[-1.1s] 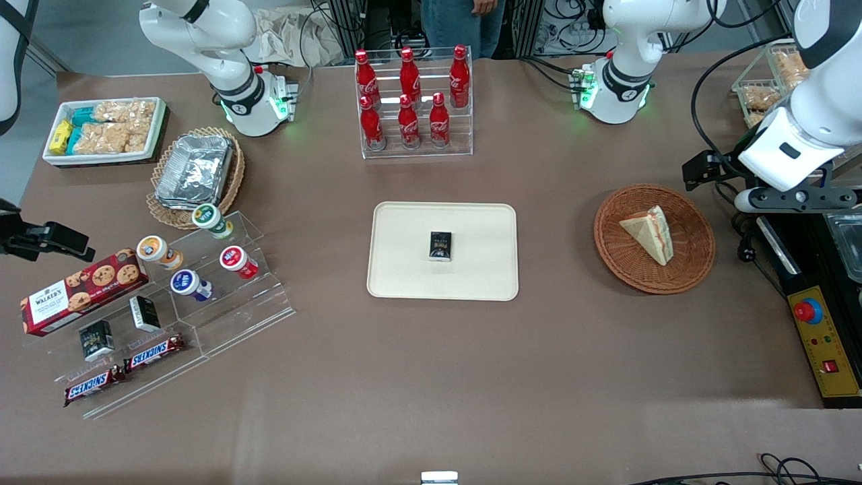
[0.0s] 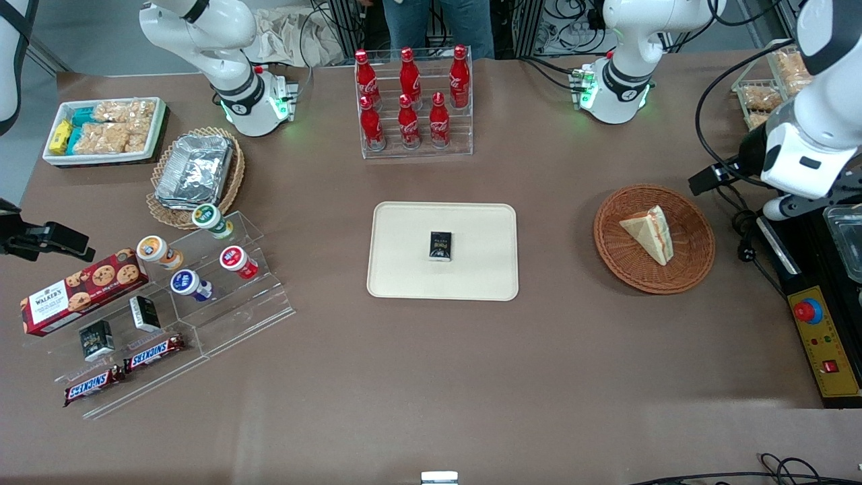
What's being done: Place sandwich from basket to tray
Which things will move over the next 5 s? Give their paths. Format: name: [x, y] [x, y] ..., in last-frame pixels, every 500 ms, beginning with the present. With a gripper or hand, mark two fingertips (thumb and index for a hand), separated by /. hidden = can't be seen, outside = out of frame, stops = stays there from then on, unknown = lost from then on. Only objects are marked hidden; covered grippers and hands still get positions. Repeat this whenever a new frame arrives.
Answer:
wrapped triangular sandwich: [651, 233] [651, 233] [651, 233] [651, 233] [651, 233] [651, 233] [651, 233] [651, 233] [652, 232] [655, 227] [657, 207]
person's hand: outside [419, 20]/[414, 28] [463, 12]/[458, 20] [401, 21]/[396, 30] [385, 33]/[380, 43] [422, 34]/[417, 45] [434, 28]/[430, 39] [430, 24]/[425, 36] [424, 21]/[418, 33] [416, 19]/[411, 30] [406, 19]/[402, 29]
gripper: [695, 192]/[742, 175] [700, 176]/[741, 153] [695, 184]/[731, 157] [676, 204]/[707, 177] [655, 215]/[684, 192] [641, 226]/[668, 204] [635, 229]/[661, 208] [632, 232]/[657, 211] [641, 232]/[655, 220] [648, 221]/[656, 215] [657, 192]/[665, 188]

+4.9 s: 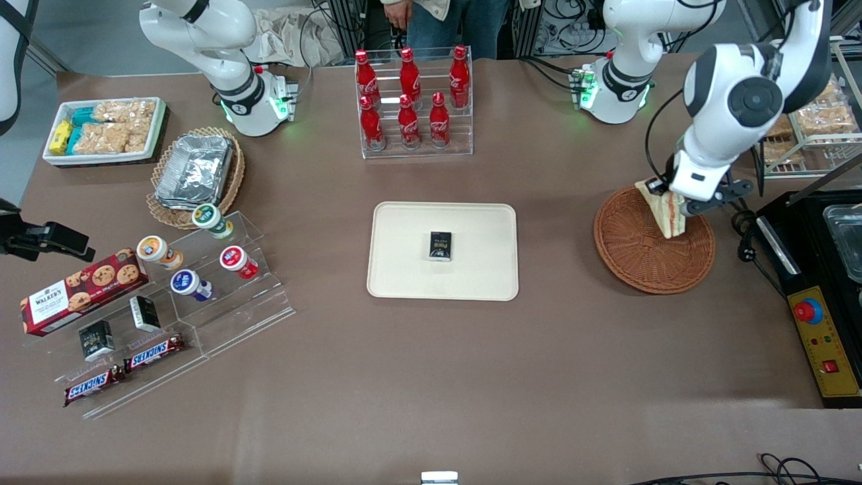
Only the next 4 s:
wrapped triangular sandwich: [664, 207] [608, 207] [555, 212] [520, 233] [509, 242] [504, 246] [502, 246] [501, 243] [502, 238]
person's hand: [407, 19]/[403, 30] [404, 18]/[400, 28] [411, 19]/[405, 30] [411, 15]/[405, 25] [410, 8]/[405, 16] [418, 19]/[413, 29] [407, 28]/[402, 39] [401, 30]/[395, 40] [418, 35]/[411, 44]
gripper: [660, 193]/[667, 190] [606, 189]/[615, 188] [552, 188]/[561, 188] [517, 213]/[525, 214] [505, 220]/[512, 220] [504, 224]/[510, 224] [495, 224]/[518, 224] [489, 225]/[524, 224] [514, 211]/[556, 207]

